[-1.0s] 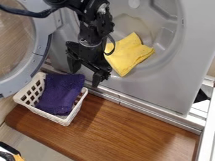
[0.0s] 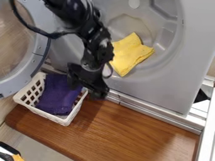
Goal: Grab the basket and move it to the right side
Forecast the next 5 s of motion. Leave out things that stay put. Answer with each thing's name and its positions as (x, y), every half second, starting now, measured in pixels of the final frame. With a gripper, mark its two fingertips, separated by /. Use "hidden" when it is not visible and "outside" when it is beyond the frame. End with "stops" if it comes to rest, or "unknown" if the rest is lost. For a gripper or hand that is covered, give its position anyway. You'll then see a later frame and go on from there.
white plastic basket: (51, 99) (49, 98) (48, 98) (47, 97) (56, 92) (70, 89) (90, 101) (99, 114) (101, 116) (104, 118) (105, 120)
purple cloth: (60, 94) (59, 94) (58, 93) (57, 93) (66, 87) (81, 84) (100, 94) (109, 109) (111, 114) (112, 118) (114, 121)
black robot gripper: (72, 89)/(93, 100) (68, 97)/(84, 106) (65, 105)/(76, 112) (63, 107)/(71, 113) (73, 100)/(79, 105) (89, 96)/(95, 101) (109, 111)/(115, 116) (116, 127)/(123, 134) (115, 126)/(127, 139) (114, 126)/(132, 145) (113, 126)/(135, 148)

